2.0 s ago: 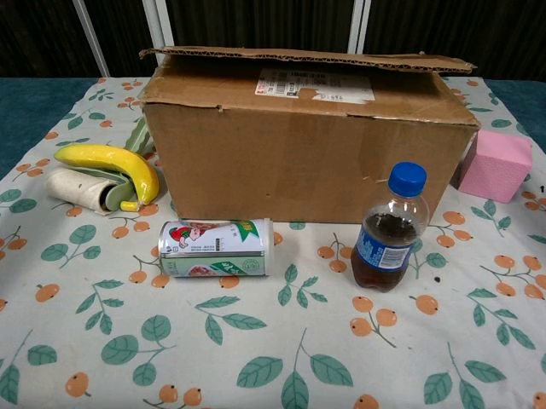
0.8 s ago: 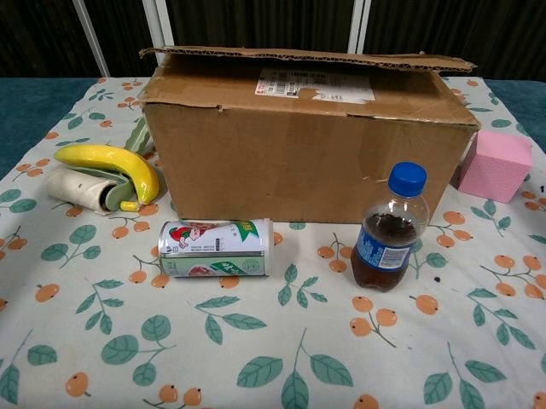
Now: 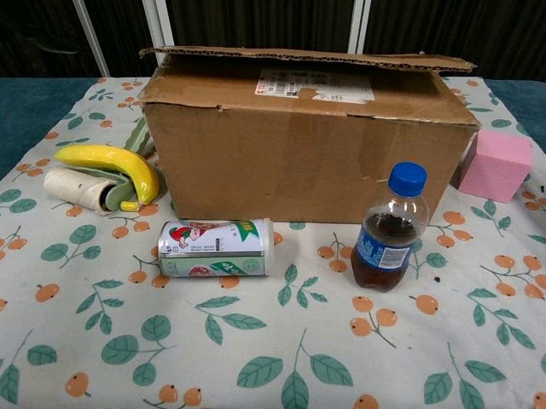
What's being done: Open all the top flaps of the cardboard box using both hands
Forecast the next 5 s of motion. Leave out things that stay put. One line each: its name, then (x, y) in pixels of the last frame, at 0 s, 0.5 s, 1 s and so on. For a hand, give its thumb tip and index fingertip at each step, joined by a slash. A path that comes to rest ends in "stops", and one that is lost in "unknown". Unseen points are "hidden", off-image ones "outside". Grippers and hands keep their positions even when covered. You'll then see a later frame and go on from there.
brown cardboard box: (307, 132) (307, 132) (307, 119) (307, 115) (307, 133) (307, 133) (307, 133) (307, 133) (308, 118) (310, 110) (313, 107)
left hand: (41, 41)/(78, 49) (141, 61)/(166, 70) (171, 31)/(200, 33) outside outside outside (198, 31)/(218, 36) (207, 53)/(222, 49) (193, 19)/(218, 20) outside outside

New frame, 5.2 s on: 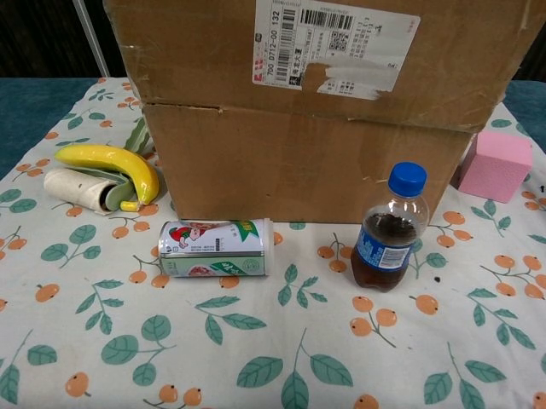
brown cardboard box: (314, 107) (305, 156) (305, 156) (305, 156) (305, 156) (305, 156) (305, 156) (305, 156) (308, 156) (314, 158) (316, 158)
right hand: outside outside outside outside outside outside outside (298, 38)/(283, 74) (313, 47)/(307, 87) (324, 44)/(320, 80) (328, 45)/(324, 81)

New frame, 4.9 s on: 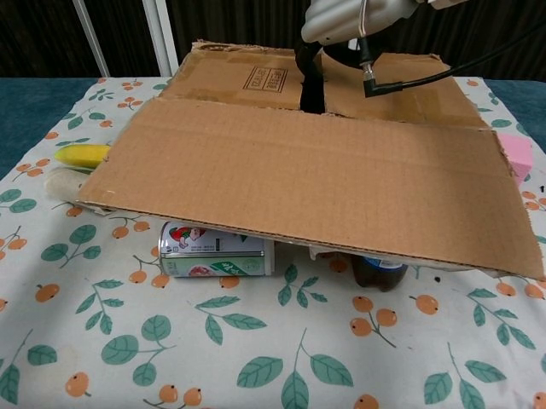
brown cardboard box: (316, 158) (324, 158) (333, 157) (335, 156) (337, 155) (338, 153) (339, 152) (343, 150) (348, 152) stops
right hand: (327, 49)/(322, 84) (339, 32)/(336, 69) (358, 19)/(354, 54) (386, 8)/(378, 34) (436, 3)/(421, 10) outside outside outside outside outside outside

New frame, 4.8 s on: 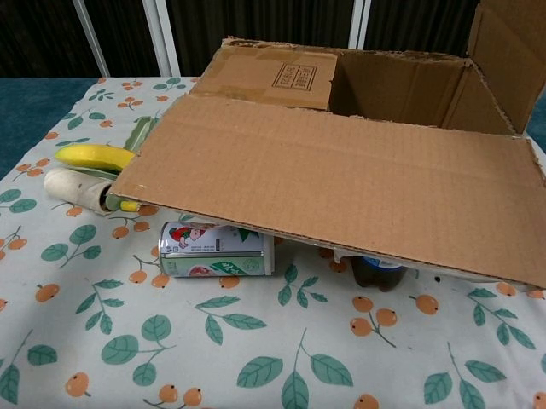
brown cardboard box: (350, 153) (350, 153) (349, 156) (346, 159) (346, 159) (346, 159) (346, 159) (346, 159) (340, 160) stops
left hand: outside outside outside outside outside outside (335, 31)/(376, 56) (356, 75)/(383, 105) (345, 72)/(355, 106) (340, 31)/(340, 65) outside

